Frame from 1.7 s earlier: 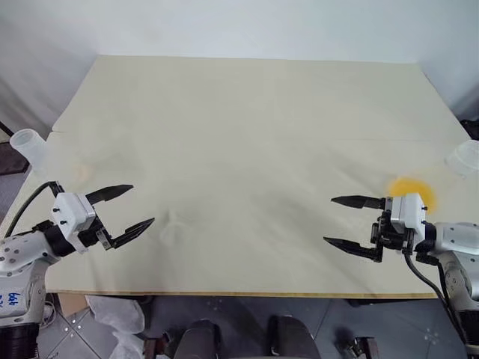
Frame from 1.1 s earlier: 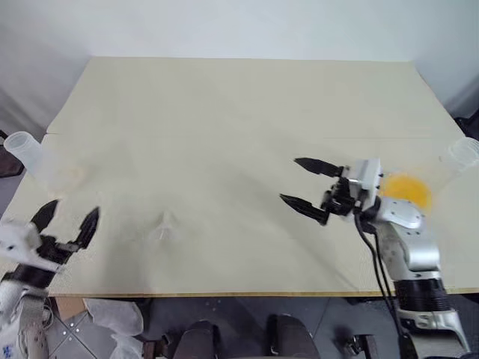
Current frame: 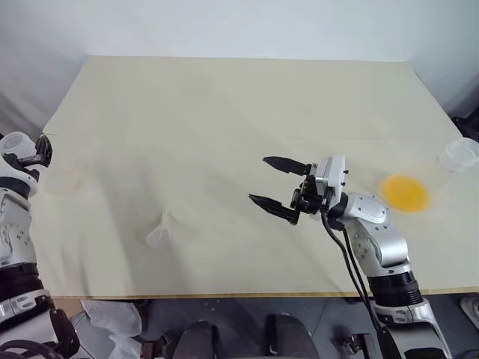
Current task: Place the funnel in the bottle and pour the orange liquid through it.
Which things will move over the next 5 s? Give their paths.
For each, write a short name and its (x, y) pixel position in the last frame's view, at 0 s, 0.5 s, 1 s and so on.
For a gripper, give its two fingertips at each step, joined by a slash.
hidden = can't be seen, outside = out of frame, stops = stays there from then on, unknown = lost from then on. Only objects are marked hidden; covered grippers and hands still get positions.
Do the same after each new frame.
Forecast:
small frosted plastic flask: (46, 164) (64, 138) (159, 143) (254, 172) (263, 177) stops
clear funnel: (161, 233) (165, 231) (168, 230) (173, 229) (178, 228) (177, 228) (175, 228) (173, 228) (170, 228) (165, 216) (182, 168)
large clear conical flask: (430, 175) (432, 177) (434, 178) (437, 179) (439, 181) (439, 181) stops
left gripper: (1, 135)/(44, 135) (28, 115)/(63, 112) (141, 119)/(165, 126) (253, 144)/(269, 166) (262, 146)/(275, 173) (216, 167)/(231, 194) (138, 208)/(162, 229) (88, 237)/(117, 254) (145, 221)/(171, 239) (153, 210)/(165, 216) (178, 163)/(188, 167)
right gripper: (262, 159)/(249, 195) (273, 159)/(256, 194) (317, 170)/(294, 202) (357, 182)/(328, 211) (355, 181)/(325, 210) (333, 182)/(309, 215) (301, 186)/(287, 224) (276, 191)/(271, 233) (281, 200)/(276, 241) (292, 198)/(283, 237) (318, 186)/(297, 220)

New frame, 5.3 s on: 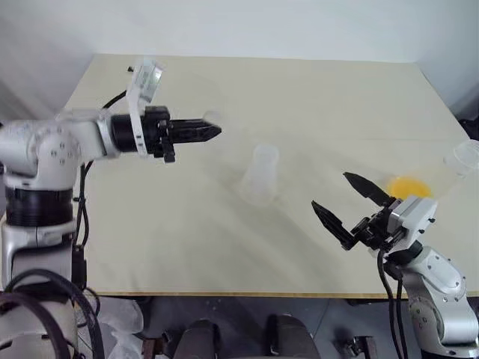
clear funnel: (213, 126) (240, 141) (250, 149) (255, 155) (268, 147) (271, 147) (270, 147) (266, 148) stops
large clear conical flask: (433, 177) (435, 178) (436, 178) (436, 178) (437, 179) (439, 179) (438, 179) (435, 177) (433, 173) (430, 161) (426, 148)
left gripper: (215, 123)/(222, 130) (241, 138)/(245, 142) (252, 143)/(256, 148) (260, 146)/(264, 150) (257, 126)/(274, 138) (207, 138)/(215, 168) (203, 171)/(212, 205) (209, 162)/(220, 198) (214, 161)/(224, 198) stops
right gripper: (343, 173)/(311, 200) (339, 177)/(306, 202) (338, 177)/(304, 201) (336, 177)/(302, 201) (337, 176)/(302, 200) (355, 174)/(319, 197) (460, 199)/(414, 208) (478, 178)/(441, 184) (478, 152)/(441, 157) (470, 134)/(435, 138) (463, 116)/(429, 119)

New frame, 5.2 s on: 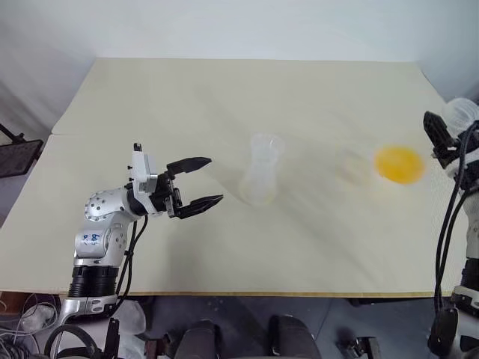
large clear conical flask: (425, 144) (378, 132) (345, 122) (319, 111) (320, 100) (320, 93) (320, 89) (322, 87) (320, 86) (318, 83) (318, 80)
left gripper: (213, 160)/(224, 196) (212, 160)/(226, 195) (214, 161)/(229, 195) (216, 162)/(231, 195) (217, 160)/(233, 194) (218, 159)/(234, 192) (220, 158)/(238, 191) (223, 159)/(241, 192) stops
right gripper: (460, 109)/(427, 111) (393, 109)/(366, 105) (342, 112)/(326, 100) (301, 113)/(293, 95) (295, 111)/(287, 93) (291, 109)/(282, 92) (289, 109)/(281, 92) (288, 111)/(280, 95) (286, 112)/(277, 96) (284, 110)/(275, 94) (283, 109)/(273, 94)

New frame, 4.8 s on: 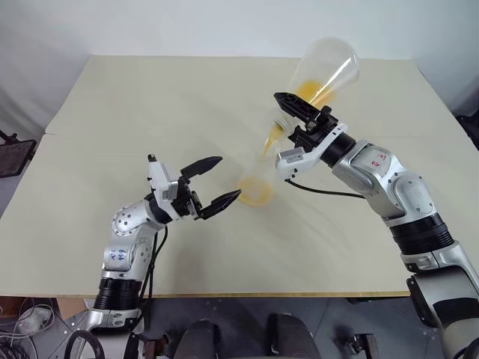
large clear conical flask: (318, 81) (319, 79) (318, 79) (317, 74) (316, 69) (316, 69) (316, 75) (319, 79) (338, 114) (349, 150) (343, 158)
right gripper: (283, 110)/(273, 94) (283, 108)/(274, 93) (282, 108)/(272, 93) (280, 105)/(270, 90) (278, 102)/(268, 87) (278, 102)/(268, 87) (280, 106)/(271, 90) (287, 105)/(277, 87) (337, 109)/(315, 102) (373, 115)/(344, 117) (373, 113)/(344, 121)

